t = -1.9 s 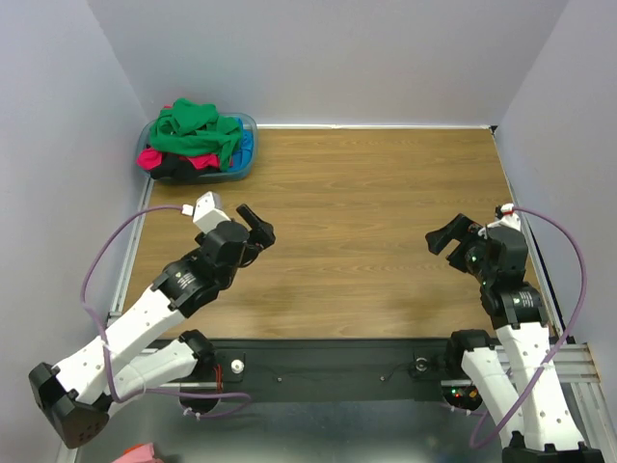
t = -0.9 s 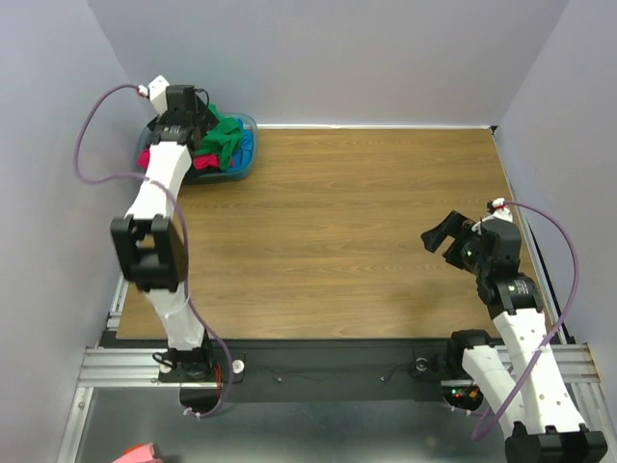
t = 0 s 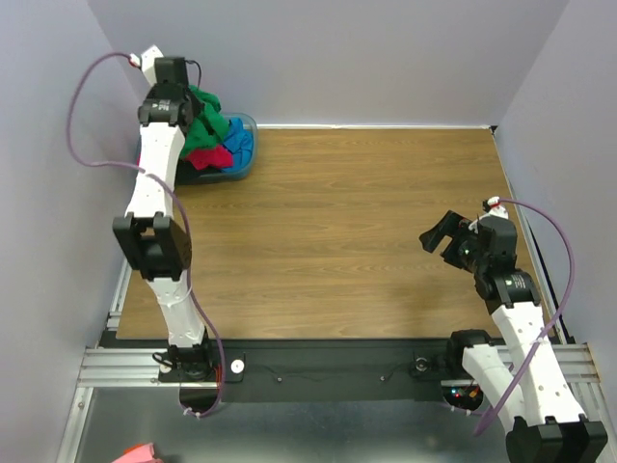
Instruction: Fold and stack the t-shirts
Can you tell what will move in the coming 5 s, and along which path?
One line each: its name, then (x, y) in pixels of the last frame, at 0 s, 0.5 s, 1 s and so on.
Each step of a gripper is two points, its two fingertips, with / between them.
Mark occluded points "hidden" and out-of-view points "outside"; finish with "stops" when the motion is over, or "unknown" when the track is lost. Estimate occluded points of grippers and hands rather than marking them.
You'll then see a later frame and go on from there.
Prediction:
green t-shirt: (191, 120) (266, 137) (288, 191) (302, 223) (302, 223) (303, 222) (307, 220) (345, 212) (368, 228) (381, 224) (374, 235)
robot's left gripper: (188, 112)/(190, 110) (273, 87)/(277, 86) (265, 210)/(296, 205) (250, 243)/(279, 232) (279, 208)/(308, 199) (297, 212)/(297, 212) (285, 200)/(285, 200) (242, 175)/(242, 175) (216, 180)/(216, 180) (175, 173)/(176, 173) (227, 211)/(252, 195)
robot's right gripper: (419, 235)/(446, 248) (420, 234)/(447, 247) (424, 234)/(451, 247) (371, 243)/(397, 247) (335, 204)/(364, 212) (333, 205)/(347, 210) (344, 206)/(344, 206) (421, 161)/(421, 161) (480, 166)/(480, 166) (559, 146)/(559, 146) (418, 145)/(419, 145)

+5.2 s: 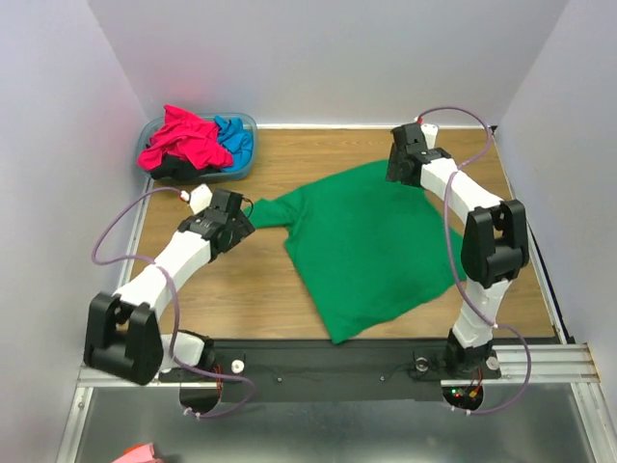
green t-shirt: (366, 244) (367, 226) (369, 224) (372, 218) (374, 206) (374, 206) (374, 206) (374, 206) (374, 206) (374, 205) (369, 197)
robot's left gripper: (216, 249)/(243, 230) (228, 221)/(254, 202) (270, 186)/(297, 176) (277, 217)/(303, 207) (300, 271)/(329, 262) (272, 294)/(301, 281) (300, 300)/(308, 297) (294, 287)/(294, 287) (278, 274)/(278, 274) (277, 276)/(277, 276) (271, 221)/(271, 221)
robot's right gripper: (399, 177)/(430, 182) (380, 236)/(411, 243) (385, 260)/(415, 271) (396, 230)/(425, 241) (394, 197)/(423, 203) (422, 215)/(452, 230) (425, 229)/(454, 245) (441, 235)/(469, 255) (435, 246)/(459, 263) (441, 248)/(447, 253) (465, 189)/(465, 189)

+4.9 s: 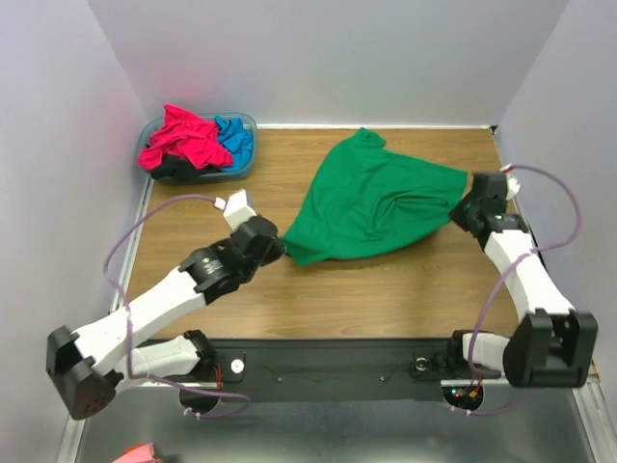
green t-shirt: (372, 200) (352, 194) (334, 229) (366, 259) (351, 260) (351, 254) (352, 261) (353, 269) stops
robot's left gripper: (277, 241)/(277, 241) (187, 163)/(187, 163) (80, 153)/(80, 153) (217, 111)/(217, 111) (288, 147)/(288, 147) (285, 149)/(285, 149) (274, 179)/(274, 179) (269, 210)/(269, 210) (281, 249)/(281, 249) (272, 270)/(286, 259) (261, 239)/(288, 222)
robot's right gripper: (455, 214)/(455, 214) (535, 127)/(535, 127) (605, 136)/(605, 136) (502, 154)/(502, 154) (446, 180)/(446, 180) (446, 179)/(446, 179) (450, 190)/(450, 190) (454, 193)/(454, 193) (453, 203)/(453, 203) (448, 204)/(461, 211) (432, 195)/(460, 210)

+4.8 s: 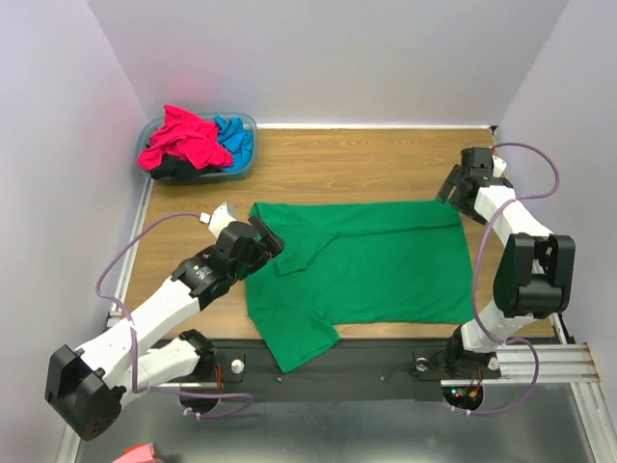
green t-shirt: (353, 271) (353, 269) (354, 255) (357, 234) (359, 228) (359, 228) (359, 228) (359, 227) stops
robot's left gripper: (255, 259)/(281, 241) (264, 223)/(290, 208) (269, 198)/(292, 186) (276, 171)/(300, 161) (264, 190)/(292, 178) (254, 301)/(281, 286) (279, 295)/(279, 295) (282, 286)/(282, 286) (283, 284)/(283, 284) (286, 277)/(286, 277) (289, 254)/(289, 254)
robot's right gripper: (447, 201)/(475, 217) (415, 202)/(441, 215) (421, 194)/(446, 207) (428, 176)/(452, 190) (444, 185)/(470, 204) (444, 236)/(467, 259) (441, 249)/(465, 272) (443, 263)/(461, 291) (442, 274)/(455, 297) (446, 279)/(446, 280) (443, 273)/(443, 273)

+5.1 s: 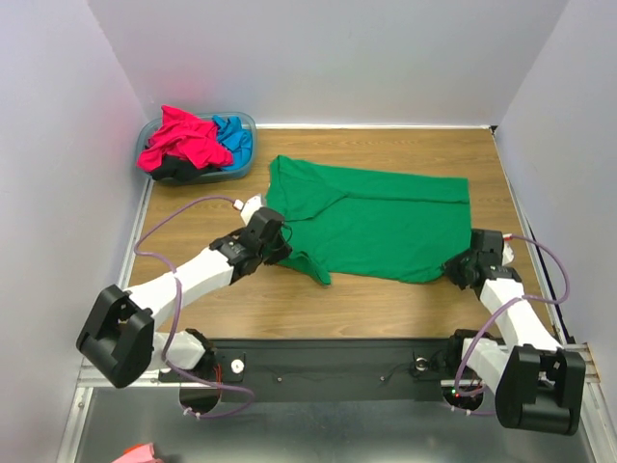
green t-shirt: (362, 223) (361, 213) (361, 206) (361, 203) (362, 201) (362, 201) (362, 201) (355, 225) (355, 248) (357, 257) (357, 257)
robot's left gripper: (288, 248)/(288, 248) (287, 208)/(287, 208) (286, 179)/(286, 179) (282, 173)/(282, 173) (269, 167)/(289, 158) (269, 175)/(294, 164) (282, 195)/(305, 186) (306, 157)/(326, 147) (350, 158)/(362, 144) (353, 161)/(369, 148) (301, 149)/(327, 141)
robot's right gripper: (444, 268)/(444, 268) (445, 245)/(445, 245) (447, 226)/(447, 226) (449, 216)/(449, 216) (441, 202)/(451, 213) (433, 188)/(455, 209) (418, 192)/(439, 211) (373, 249)/(394, 267) (311, 322)/(337, 327) (312, 311)/(339, 312) (351, 252)/(383, 260)

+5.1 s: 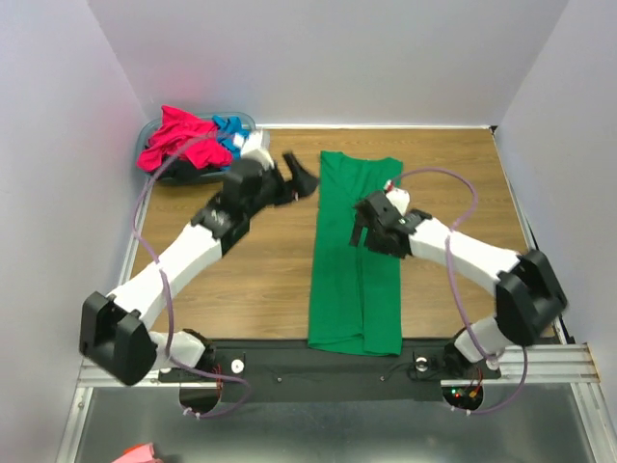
green t-shirt: (357, 257) (357, 257) (356, 231) (356, 225) (356, 225) (356, 225) (356, 221) (356, 211) (356, 195) (357, 188) (356, 187)
robot's left gripper: (291, 191)/(318, 184) (267, 276)/(293, 267) (266, 291)/(292, 282) (283, 296)/(308, 290) (308, 298)/(320, 296) (313, 301)/(313, 301) (315, 302)/(315, 302) (324, 274)/(324, 274) (320, 216)/(320, 216) (322, 182)/(322, 182) (310, 188)/(334, 184)
robot's right gripper: (357, 241)/(389, 249) (347, 215)/(377, 218) (342, 183)/(370, 187) (358, 192)/(388, 196) (385, 272)/(413, 285) (380, 303)/(406, 315) (389, 313)/(390, 314) (388, 278)/(388, 279) (385, 217)/(385, 217) (392, 190)/(392, 190) (381, 187)/(396, 194)

